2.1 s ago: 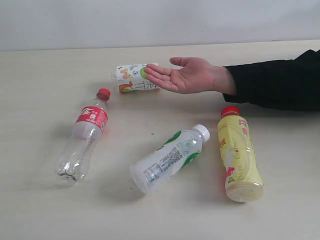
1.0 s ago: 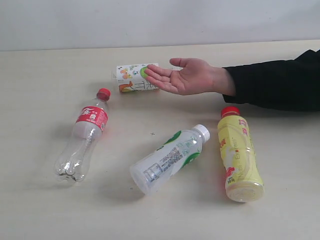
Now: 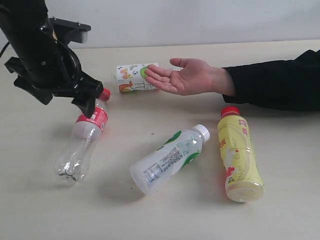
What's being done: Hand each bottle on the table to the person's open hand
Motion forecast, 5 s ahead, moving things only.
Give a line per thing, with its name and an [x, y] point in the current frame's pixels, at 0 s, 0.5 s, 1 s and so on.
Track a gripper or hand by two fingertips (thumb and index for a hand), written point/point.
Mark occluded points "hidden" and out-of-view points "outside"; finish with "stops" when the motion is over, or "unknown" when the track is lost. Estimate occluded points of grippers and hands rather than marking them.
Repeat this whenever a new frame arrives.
clear cola bottle with red label: [85, 137] [85, 137] [85, 137] [87, 134] [86, 114] [142, 61] [187, 52] [185, 61] [181, 64] [177, 65] [235, 26]
person's hand: [170, 61]/[147, 66] [170, 61]/[147, 67] [170, 62]/[147, 68] [170, 62]/[147, 68] [170, 63]/[147, 69] [170, 62]/[147, 68] [172, 61]/[148, 67] [176, 58]/[150, 70] [177, 57]/[150, 67] [176, 58]/[153, 60] [241, 11]/[211, 14]
robot's left gripper: [48, 100]/[89, 116] [61, 119]/[97, 133] [66, 137]/[101, 151] [77, 141]/[98, 148] [75, 123]/[97, 130] [132, 79]/[155, 80] [183, 69]/[206, 59] [184, 79]/[205, 66] [175, 81]/[209, 62] [162, 73]/[197, 55] [132, 43]/[167, 34]

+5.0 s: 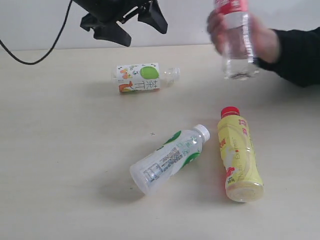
white bottle with green label: [169, 160] [169, 160] [169, 160] [169, 160] [169, 160] [168, 159] [174, 144] [184, 122] [181, 79] [177, 34] [178, 46]
person's hand: [241, 11]/[211, 14] outside outside [169, 53]/[143, 61] [166, 55]/[142, 62] [165, 56]/[142, 64] [166, 57]/[142, 64] [166, 57]/[142, 64] [166, 58]/[142, 64] [166, 58]/[142, 64] [169, 57]/[144, 66]
robot's left gripper: [132, 43]/[167, 34] [114, 56]/[147, 66] [146, 73]/[176, 98] [149, 114]/[177, 147] [150, 138]/[178, 170] [151, 152]/[177, 184] [158, 160]/[178, 180] [167, 130]/[190, 150] [175, 51]/[208, 52] [169, 48]/[198, 35] [172, 66]/[194, 47]

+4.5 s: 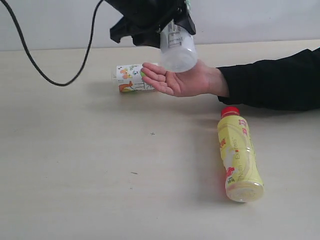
white bottle with green label: [177, 34] [178, 46] [178, 58] [178, 65] hidden hidden hidden hidden hidden hidden hidden
person's hand: [166, 58]/[142, 64] [169, 57]/[144, 66] [172, 56]/[146, 67] [174, 55]/[147, 67] outside outside outside [206, 47]/[190, 59] [177, 61]/[156, 68] [171, 64]/[149, 71] [172, 62]/[149, 69]
robot's left gripper: [169, 48]/[198, 35] [172, 66]/[194, 47] [171, 79]/[193, 64] [168, 81]/[194, 63] [151, 67]/[178, 51] [130, 30]/[155, 31] [100, 3]/[122, 33] [111, 20]/[125, 53] [123, 50]/[128, 82] [127, 58]/[131, 89] [130, 59]/[134, 89]

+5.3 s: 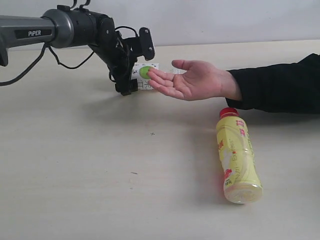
clear bottle with fruit label: [144, 78] [146, 76] [138, 64] [131, 41] [142, 35] [165, 51] [169, 60] [173, 68] hidden hidden hidden
robot's left gripper: [132, 62]/[136, 90] [133, 66]/[136, 90] [121, 51]/[127, 77] [100, 19]/[116, 45] [121, 29]/[149, 48] [156, 49]/[194, 58] [159, 76]/[196, 79] [156, 72]/[205, 80] [144, 27]/[195, 46] [163, 31]/[197, 51] [176, 59]/[176, 60]

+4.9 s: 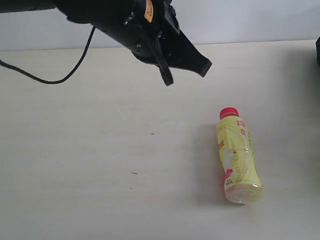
yellow bottle with red cap: [238, 157] [238, 157] [238, 157] [238, 157] [238, 157] [238, 157] [231, 153] [225, 141] [195, 68] [181, 56] [175, 61]
person's hand: outside [169, 43]/[147, 53] [168, 50]/[146, 56] [169, 49]/[146, 56] [169, 49]/[146, 55] [170, 48]/[147, 54] [170, 47]/[147, 54] [169, 49]/[147, 56] [169, 52]/[147, 59] [171, 53]/[148, 61] [173, 53]/[149, 62]
robot's left gripper: [178, 58]/[179, 58] [176, 82]/[176, 82] [238, 122]/[238, 123] [234, 126]/[293, 141] [235, 144]/[298, 151] [216, 153]/[271, 159] [222, 159]/[260, 164] [213, 152]/[249, 158] [190, 71]/[228, 67] [175, 62]/[206, 50] [167, 72]/[194, 61]

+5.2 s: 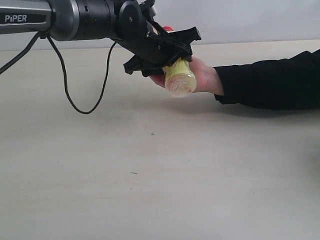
yellow bottle with red cap: [176, 63] [176, 64] [176, 65] [186, 62] [244, 47] hidden hidden hidden hidden hidden hidden
person's hand: [174, 53]/[150, 64] [173, 53]/[149, 62] [173, 53]/[149, 59] [183, 50]/[160, 54] [236, 33]/[213, 40] outside outside outside outside outside outside
robot's left gripper: [168, 72]/[195, 60] [166, 69]/[200, 55] [161, 65]/[197, 54] [145, 39]/[185, 33] [114, 47]/[117, 47] [34, 129]/[34, 129] [20, 113]/[20, 113] outside outside outside outside

